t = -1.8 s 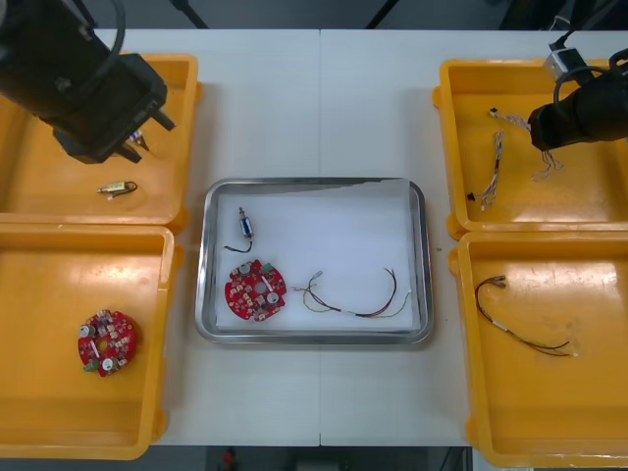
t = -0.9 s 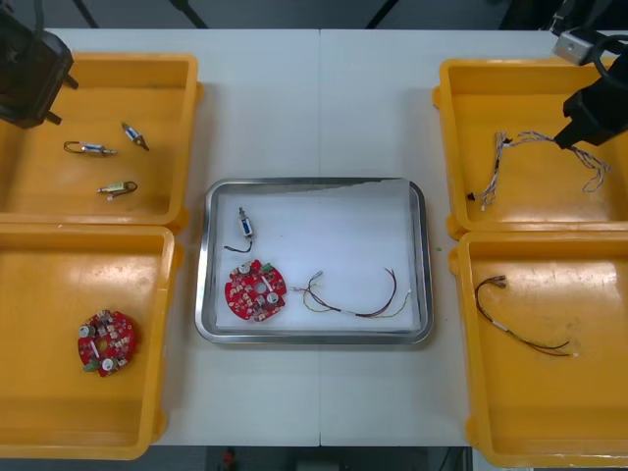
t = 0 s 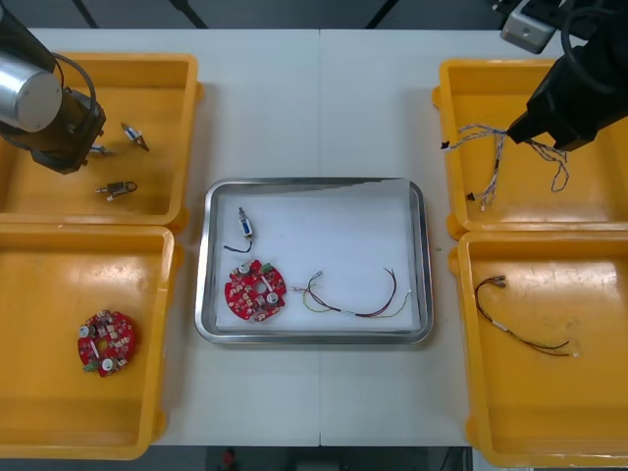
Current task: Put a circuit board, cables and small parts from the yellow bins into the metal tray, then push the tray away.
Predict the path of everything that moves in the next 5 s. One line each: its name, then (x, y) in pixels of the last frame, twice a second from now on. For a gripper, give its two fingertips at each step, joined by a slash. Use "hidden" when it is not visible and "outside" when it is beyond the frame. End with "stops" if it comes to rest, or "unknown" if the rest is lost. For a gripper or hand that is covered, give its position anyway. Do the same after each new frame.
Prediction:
white twisted cable: (512, 148) (439, 185) (393, 212) (362, 231) (356, 235) stops
small solenoid with looped wire: (91, 149) (91, 149) hidden hidden hidden (72, 148) (78, 133) (114, 133) (165, 144) (231, 168) (264, 196)
left gripper: (84, 163)/(100, 132) (86, 167)/(101, 139) (89, 165)/(101, 140) (91, 160)/(99, 142) (88, 158)/(94, 149) (73, 156)/(85, 146) (80, 143)/(94, 133) (112, 146)/(126, 132) (165, 156)/(179, 143) (231, 179)/(242, 169) (264, 207)/(274, 198)
right gripper: (508, 132)/(516, 142) (430, 175)/(438, 183) (384, 201)/(390, 209) (356, 221)/(360, 228) (355, 225)/(357, 237) (361, 227)/(361, 246) (397, 192)/(399, 215) (472, 165)/(470, 191) (545, 139)/(537, 177) (597, 163)/(585, 203) (622, 184)/(609, 226)

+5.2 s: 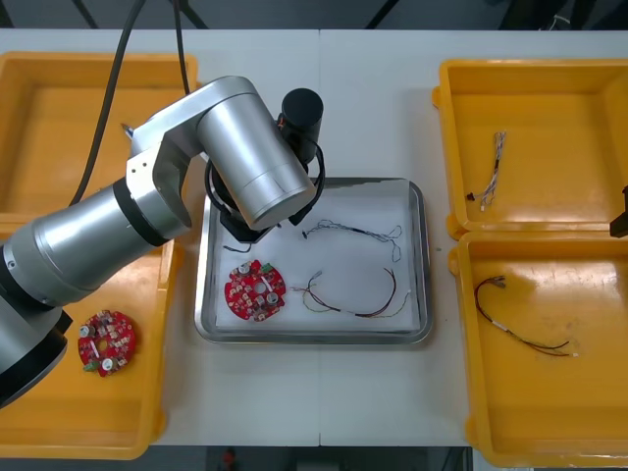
small solenoid with looped wire: (269, 209) hidden hidden hidden (275, 228) (275, 228) (275, 228) (275, 228) (275, 228) (276, 222) (277, 215)
round red circuit board: (255, 290) (255, 290) (255, 290) (255, 290) (255, 290) (255, 290) (255, 290) (255, 290) (255, 290) (255, 284) (255, 276)
small blue and silver solenoid: (243, 229) (243, 229) (243, 229) hidden (243, 229) (243, 229) (243, 229) (243, 229) (243, 229) (245, 223) (246, 215)
left gripper: (268, 219)/(279, 211) (271, 235)/(281, 228) (264, 242)/(289, 225) (249, 238)/(281, 216) (127, 198)/(170, 170) (52, 186)/(92, 177) (27, 213)/(36, 202) (26, 251)/(28, 239) (30, 261)/(32, 248) stops
right gripper: (624, 192)/(612, 234) (615, 210)/(604, 247) (603, 233)/(596, 267) (601, 232)/(593, 266) (571, 248)/(573, 261) (511, 240)/(515, 252) (430, 259)/(437, 270) (359, 297)/(364, 307) (326, 333)/(329, 342) (318, 335)/(321, 343) (314, 328)/(317, 337)

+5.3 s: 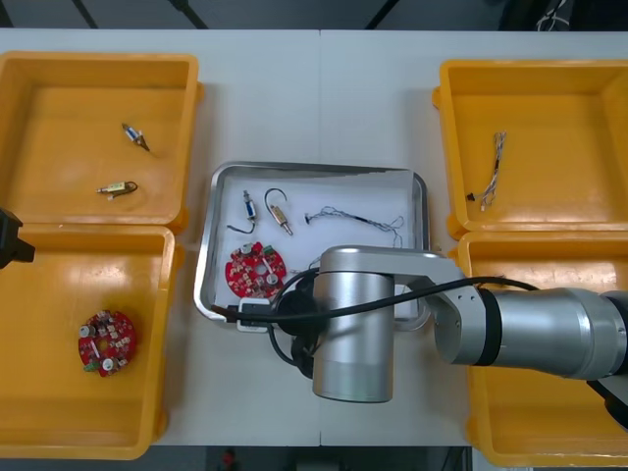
white twisted cable: (358, 223) (355, 170) (358, 121) (356, 89) (360, 75) (364, 64) hidden (364, 64) stops
small solenoid with looped wire: (278, 211) (278, 163) (284, 115) (283, 87) (290, 69) (295, 55) stops
metal tray: (314, 245) (315, 192) (321, 139) (321, 107) (324, 90) (327, 77) stops
round red circuit board: (255, 272) (259, 220) (266, 167) (269, 136) (274, 117) (279, 101) stops
small blue and silver solenoid: (247, 211) (247, 165) (255, 117) (254, 91) (262, 72) (268, 57) stops
red, black and yellow cable: (352, 281) (352, 223) (355, 187) hidden hidden (361, 107) stops
right gripper: (312, 325)/(315, 333) (313, 263)/(316, 270) (317, 201)/(320, 208) (322, 166)/(325, 173) (325, 148)/(328, 155) (327, 134)/(330, 141) (324, 134)/(328, 142) (360, 122)/(365, 131) (460, 133)/(465, 144) (550, 169)/(554, 181) (580, 204)/(583, 217)

